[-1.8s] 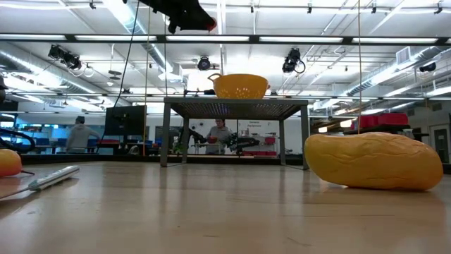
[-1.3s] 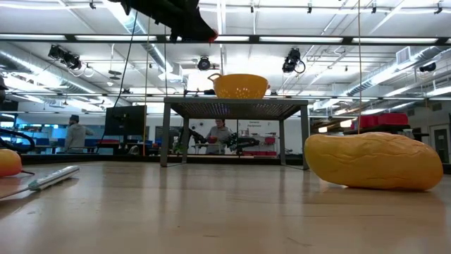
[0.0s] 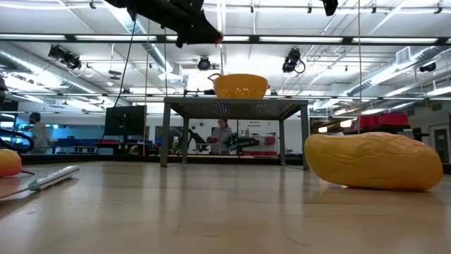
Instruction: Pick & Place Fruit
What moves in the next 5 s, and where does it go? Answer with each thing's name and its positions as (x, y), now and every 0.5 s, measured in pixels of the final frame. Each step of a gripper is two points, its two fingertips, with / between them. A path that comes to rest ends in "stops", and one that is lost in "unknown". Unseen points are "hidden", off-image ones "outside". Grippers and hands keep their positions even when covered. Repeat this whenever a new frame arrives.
red strawberry: (217, 37) (226, 47) (225, 54) (227, 66) (227, 66) hidden hidden hidden hidden hidden hidden
robot's left gripper: (217, 41)/(221, 37) (226, 50)/(230, 46) (224, 58)/(228, 54) (227, 70)/(231, 66) (226, 71)/(231, 66) (223, 73)/(232, 66) (218, 53)/(225, 46) (211, 41)/(218, 35) (220, 29)/(224, 22) (228, 11)/(229, 7) outside

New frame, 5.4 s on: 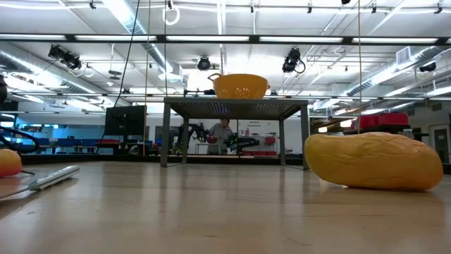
robot's right gripper: outside outside outside outside (333, 2)/(332, 4) (336, 3)/(335, 4) (355, 9)/(354, 10) (370, 37)/(370, 37) (384, 61)/(384, 61) (388, 64)/(387, 64) (401, 90)/(401, 90)

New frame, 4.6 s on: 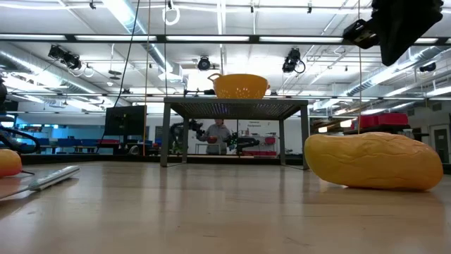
robot's right gripper: (389, 64)/(388, 64) (406, 101)/(406, 101) (411, 122)/(411, 122) (414, 122)/(397, 123) (419, 133)/(375, 131) (439, 145)/(382, 141) (450, 153)/(385, 147) (440, 157)/(379, 148) (433, 177)/(374, 167) (431, 177)/(376, 168) (426, 176)/(380, 168)

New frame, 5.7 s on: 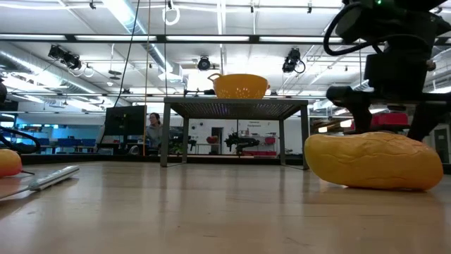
yellow pear: hidden hidden (362, 130) (334, 96) (311, 63) (291, 28) (288, 22) (284, 17) (283, 25) (273, 32) (258, 47)
robot's right gripper: (403, 162)/(362, 154) (400, 162)/(359, 153) (375, 142)/(341, 132) (343, 115)/(319, 105) (302, 64)/(290, 63) (281, 23)/(278, 30) (276, 19)/(281, 27) (273, 12)/(277, 21) (272, 19)/(278, 27) (264, 25)/(270, 33) (248, 39)/(255, 46)

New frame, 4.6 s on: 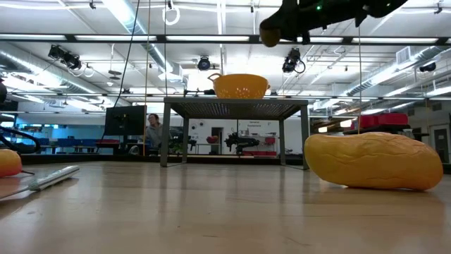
yellow pear: (270, 34) (255, 51) (253, 52) (252, 54) hidden hidden hidden hidden hidden hidden hidden
robot's right gripper: (260, 26)/(267, 34) (245, 44)/(253, 51) (243, 44)/(252, 52) (243, 48)/(252, 54) (241, 54)/(250, 61) (240, 56)/(251, 64) (240, 56)/(252, 66) (243, 35)/(254, 45) (237, 20)/(243, 32) (233, 15)/(235, 23) (232, 10)/(233, 12)

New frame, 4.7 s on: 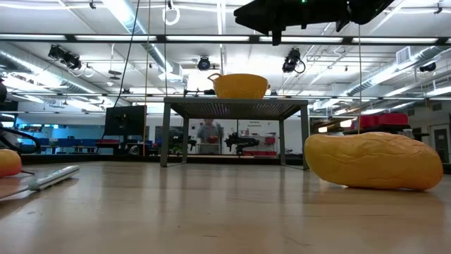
robot's left gripper: outside outside outside outside outside outside outside outside outside (43, 6)/(43, 6) outside
robot's right gripper: (233, 15)/(234, 21) (239, 1)/(239, 2) outside outside outside outside outside outside outside outside outside

